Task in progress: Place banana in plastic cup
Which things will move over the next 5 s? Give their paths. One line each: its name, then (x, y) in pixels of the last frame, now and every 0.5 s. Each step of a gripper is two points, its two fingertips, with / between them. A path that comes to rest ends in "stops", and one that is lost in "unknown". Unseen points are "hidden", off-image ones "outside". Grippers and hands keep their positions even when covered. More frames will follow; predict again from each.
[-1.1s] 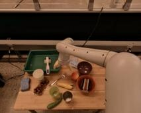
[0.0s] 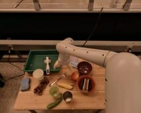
yellow banana: (65, 86) (65, 86) (65, 86) (65, 86) (65, 86) (65, 86) (65, 86) (65, 86) (65, 86) (65, 86) (67, 88)
robot's right gripper: (69, 71)/(55, 71) (69, 71)/(55, 71) (69, 71)/(55, 71) (70, 71)/(55, 71) (69, 75)/(54, 75) (69, 79)/(55, 80) (70, 81)/(56, 82) (70, 82)/(56, 84) (70, 83)/(56, 86) (68, 84)/(57, 87) (65, 86)/(62, 87)

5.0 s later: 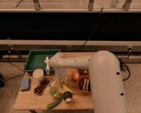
yellow banana: (67, 88) (67, 87) (66, 84) (64, 81) (56, 81) (55, 83) (53, 84) (53, 83) (54, 81) (52, 84) (51, 88)
robot's right gripper: (65, 86)/(62, 87) (64, 84)/(63, 85) (64, 80)/(63, 81) (61, 75)/(60, 75) (54, 76)/(53, 76) (52, 77)/(51, 77) (51, 78)/(50, 79) (51, 76)/(50, 76) (52, 74)/(51, 74) (49, 77)/(48, 77) (49, 81)/(47, 81)

